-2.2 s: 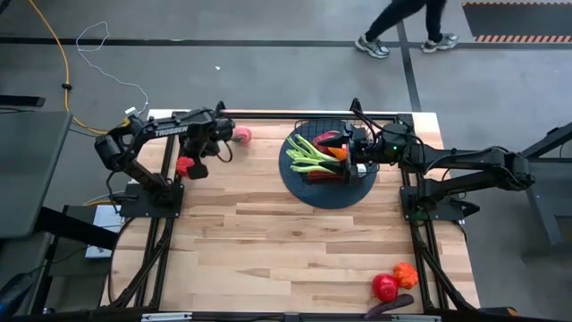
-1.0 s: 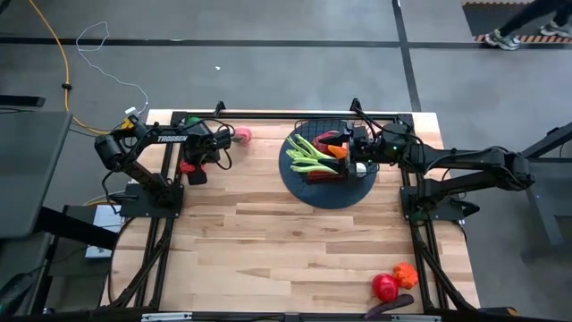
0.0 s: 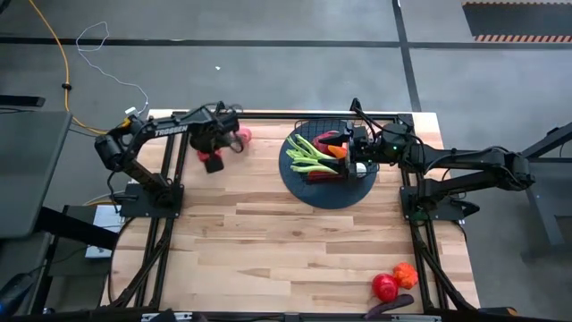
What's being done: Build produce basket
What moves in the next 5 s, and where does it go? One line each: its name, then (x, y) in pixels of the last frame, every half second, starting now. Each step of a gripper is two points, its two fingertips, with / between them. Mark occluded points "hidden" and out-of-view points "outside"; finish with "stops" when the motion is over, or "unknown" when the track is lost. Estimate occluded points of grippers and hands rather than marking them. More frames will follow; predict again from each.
red bell pepper: (208, 153) (246, 123) (248, 134) (250, 145) (250, 145) (250, 145) (250, 145) (257, 148) (272, 156) (282, 162) (282, 161)
robot's left gripper: (205, 148)/(210, 162) (243, 123)/(250, 133) (250, 139)/(252, 152) (252, 142)/(254, 157) (252, 142)/(254, 157) (252, 142)/(254, 157) (252, 142)/(254, 157) (253, 144)/(255, 159) (278, 152)/(280, 168) (284, 157)/(285, 174) (283, 156)/(284, 173)
robot's right gripper: (318, 160)/(318, 142) (318, 161)/(318, 143) (318, 161)/(318, 143) (318, 161)/(318, 143) (318, 161)/(318, 144) (318, 161)/(318, 144) (318, 162)/(318, 144) (318, 161)/(318, 144) (297, 167)/(297, 149) (288, 172)/(287, 153) (288, 165)/(287, 149)

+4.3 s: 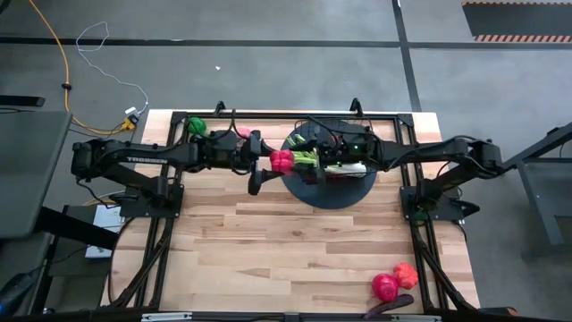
red bell pepper: (282, 162) (282, 161) (282, 161) (281, 160) (281, 159) (287, 161) (289, 162) (292, 160) (308, 150) (326, 148) (330, 143)
robot's left gripper: (284, 157)/(285, 174) (284, 156)/(285, 173) (283, 156)/(284, 173) (282, 157)/(284, 173) (281, 156)/(284, 171) (289, 161)/(291, 176) (291, 159)/(293, 174) (288, 155)/(291, 173) (257, 138)/(262, 156) (241, 131)/(244, 149) (242, 131)/(245, 152)
robot's right gripper: (289, 170)/(288, 152) (288, 168)/(287, 152) (287, 164)/(287, 148) (288, 168)/(287, 147) (288, 169)/(287, 147) (289, 174)/(288, 152) (289, 171)/(288, 154) (289, 170)/(289, 155) (308, 154)/(309, 139) (327, 149)/(329, 136) (332, 142)/(334, 129)

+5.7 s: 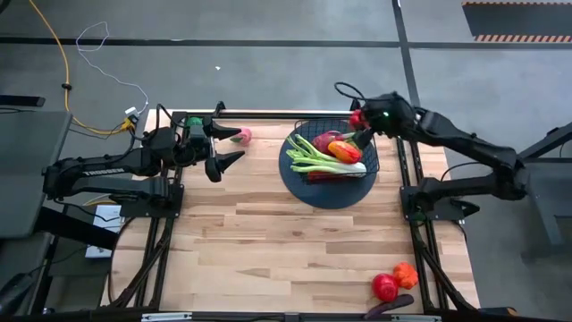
red bell pepper: (360, 119) (358, 130) (356, 137) stops
robot's right gripper: (353, 125)/(363, 114) (349, 137)/(357, 125) (349, 140)/(357, 128) (349, 140)/(357, 129) (348, 142)/(358, 127) (347, 135)/(361, 118) (338, 140)/(342, 125) (351, 135)/(348, 121) (351, 133)/(349, 120) (350, 135)/(349, 119) (348, 140)/(348, 122)

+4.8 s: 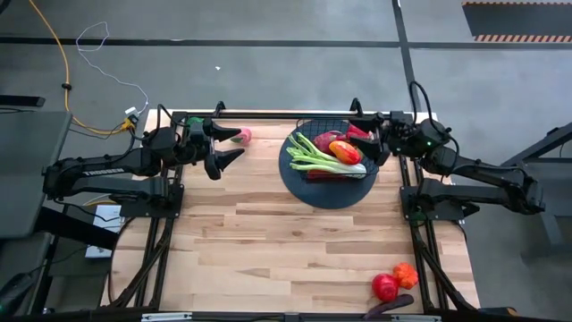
pink peach: (241, 136) (241, 136) (241, 136) (241, 136) (241, 136) (241, 136) (241, 137) (241, 137) (241, 138) (237, 125) (233, 113)
robot's left gripper: (242, 132)/(245, 150) (241, 131)/(244, 148) (219, 111)/(236, 117) (230, 125)/(247, 131) (234, 123)/(251, 127) (231, 120)/(250, 126) (232, 122)/(250, 128) (233, 135)/(251, 139) (235, 137)/(251, 142) (243, 115)/(256, 121) (243, 109)/(248, 125)

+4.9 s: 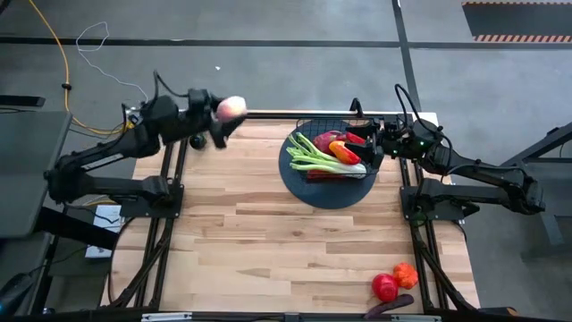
pink peach: (231, 109) (240, 130) (259, 136) hidden hidden hidden hidden hidden (309, 131) stops
robot's left gripper: (241, 101)/(248, 116) (250, 119)/(256, 136) (269, 124)/(276, 143) (308, 115)/(315, 133) (315, 121)/(323, 137) (318, 119)/(326, 135) (316, 116)/(326, 135) (313, 108)/(323, 129) (299, 105)/(306, 127) (264, 126)/(265, 147) (238, 127)/(235, 149)
robot's right gripper: (344, 144)/(345, 129) (344, 144)/(345, 129) (343, 139)/(341, 136) (346, 133)/(342, 127) (348, 132)/(342, 125) (347, 130)/(343, 124) (347, 130)/(343, 124) (347, 130)/(343, 124) (347, 132)/(343, 123) (346, 134)/(343, 122) (343, 138)/(345, 118)

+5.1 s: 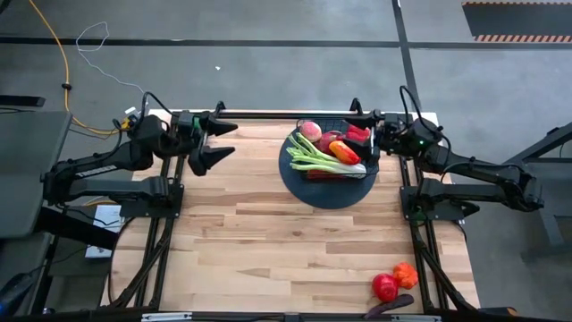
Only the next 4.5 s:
red pomegranate: (385, 287) (385, 287) (385, 287) (385, 287) (386, 289) (386, 288) (385, 287) (376, 279) (342, 230) (306, 160)
robot's right gripper: (342, 139)/(344, 120) (340, 141)/(342, 122) (369, 214)/(374, 201) (389, 270)/(406, 258) (380, 295)/(402, 284) (377, 294)/(399, 283) (377, 293)/(398, 282) (371, 287)/(386, 275) (341, 242)/(347, 230) (300, 171)/(303, 158)

